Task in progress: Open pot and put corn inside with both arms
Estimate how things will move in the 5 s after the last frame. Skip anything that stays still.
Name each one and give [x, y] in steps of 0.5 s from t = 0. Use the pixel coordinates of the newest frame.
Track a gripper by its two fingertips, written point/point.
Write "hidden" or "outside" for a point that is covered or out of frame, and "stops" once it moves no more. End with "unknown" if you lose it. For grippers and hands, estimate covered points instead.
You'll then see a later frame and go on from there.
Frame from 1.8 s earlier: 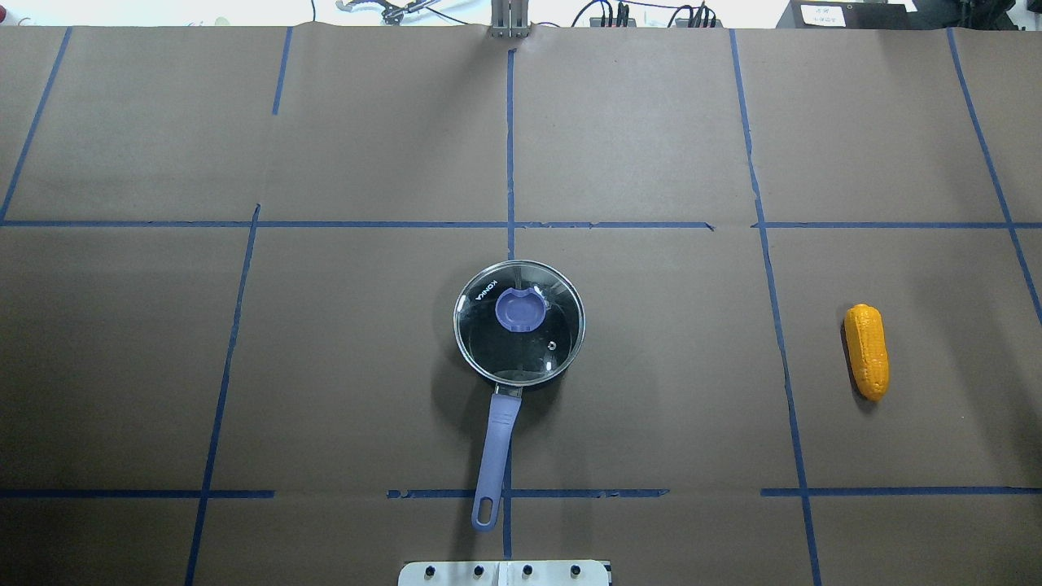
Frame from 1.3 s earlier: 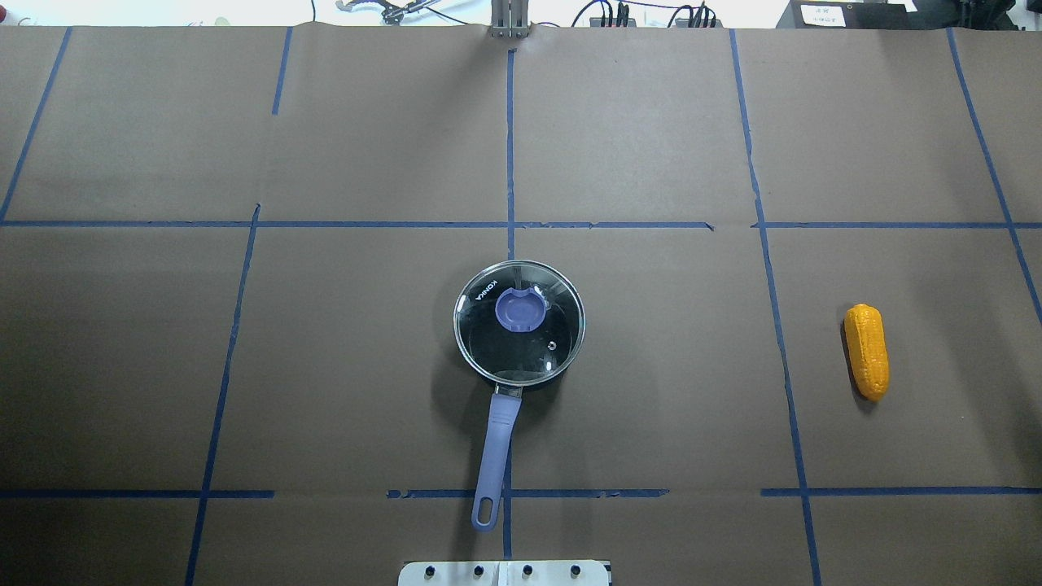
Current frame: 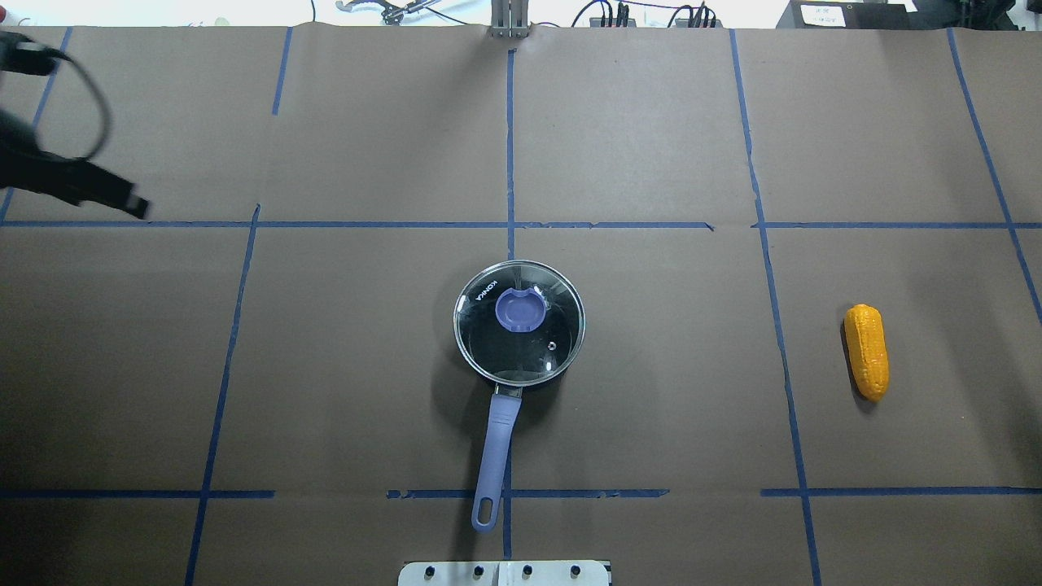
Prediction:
glass lid with blue knob: [519, 322] [519, 322] [519, 322] [519, 322] [519, 322] [519, 322] [521, 322] [493, 322] [367, 313] [330, 328] [317, 338]
robot's left gripper: [77, 197]/[137, 210] [292, 247]/[363, 248] [437, 276]/[509, 272] [479, 300]/[547, 296] [483, 315]/[547, 312] [496, 329]/[545, 328] [500, 329]/[546, 327] [470, 326]/[517, 326] [345, 312]/[389, 320] [291, 330]/[331, 338] [295, 340]/[333, 347]

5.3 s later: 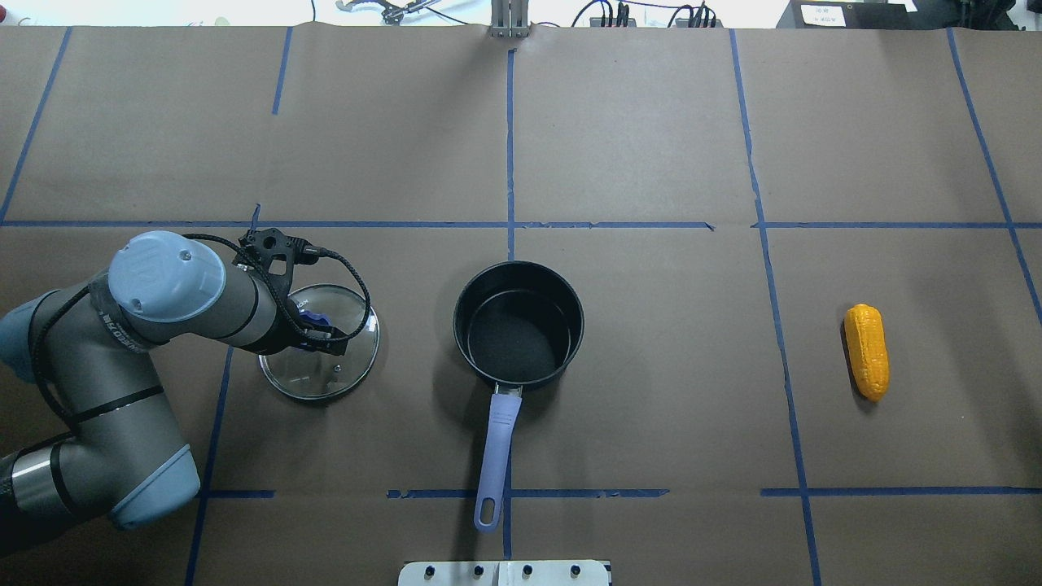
yellow corn cob: [866, 352] [866, 352] [866, 352] [866, 352] [866, 352] [866, 352] [866, 352] [860, 351] [746, 335] [633, 319] [544, 311]
robot's left gripper: [295, 339]/[339, 348] [246, 296]/[305, 310] [23, 195]/[82, 219] outside outside outside outside outside outside outside outside
robot's right gripper: outside outside outside outside [952, 248]/[1012, 245] [853, 301]/[913, 300] [840, 345]/[895, 342] [847, 352]/[873, 350] [788, 321]/[811, 319] [629, 287]/[656, 285] [521, 310]/[548, 308]

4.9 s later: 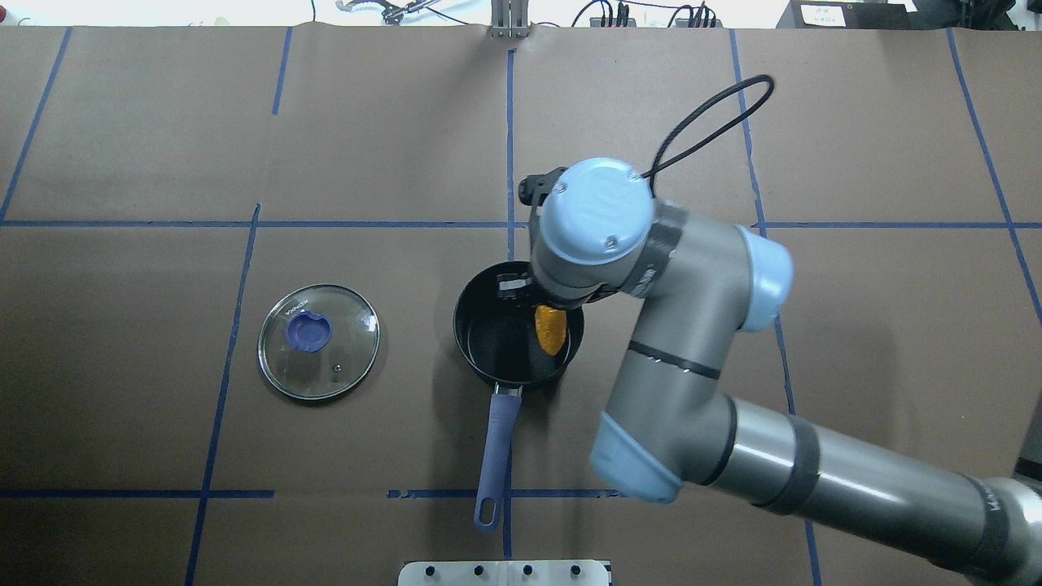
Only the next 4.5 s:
yellow corn cob: [549, 308] [531, 320] [519, 329] stops
robot's right gripper: [536, 302]/[563, 300] [507, 328]/[536, 327] [498, 296]/[565, 297] [653, 176]/[718, 174] [955, 128]/[1012, 110] outside outside stops

